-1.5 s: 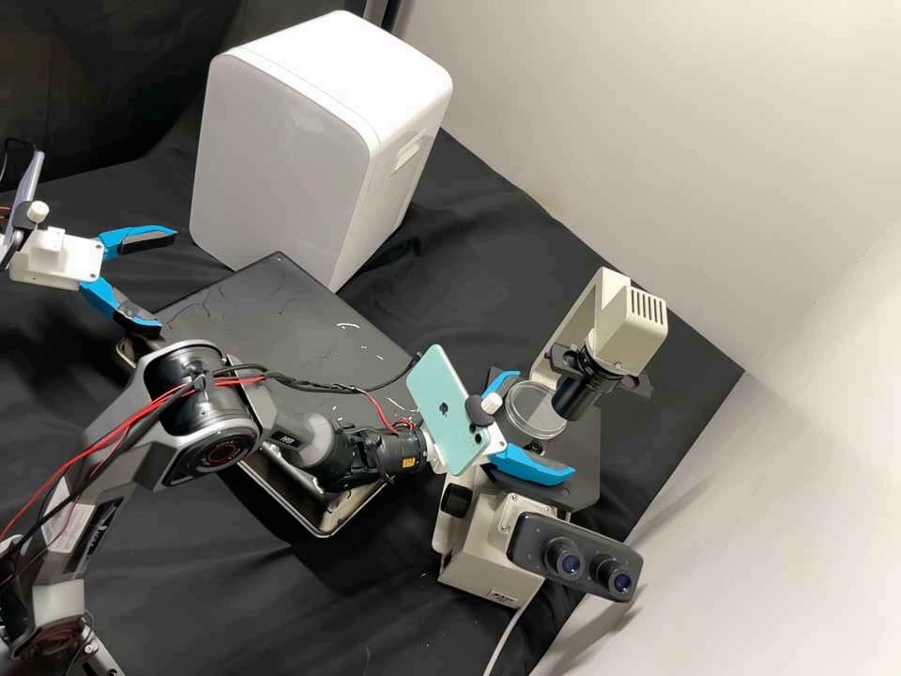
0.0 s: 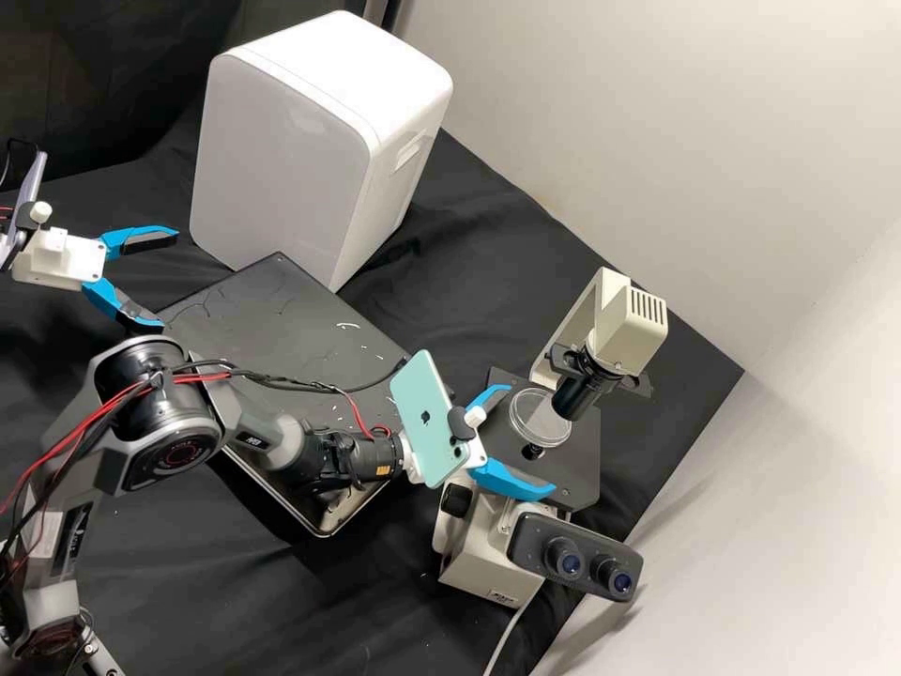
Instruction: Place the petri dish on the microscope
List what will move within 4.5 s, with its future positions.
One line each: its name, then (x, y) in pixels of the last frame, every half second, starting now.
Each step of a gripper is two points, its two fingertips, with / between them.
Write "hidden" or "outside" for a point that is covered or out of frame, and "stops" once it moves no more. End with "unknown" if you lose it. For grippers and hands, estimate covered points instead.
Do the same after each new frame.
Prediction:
right gripper: (512, 387)/(556, 487) (506, 382)/(551, 486) (500, 377)/(548, 480) (505, 373)/(554, 475) (510, 369)/(561, 469) (515, 365)/(567, 463) (518, 365)/(570, 463) (520, 366)/(572, 463) (528, 372)/(574, 458) (538, 383)/(572, 453)

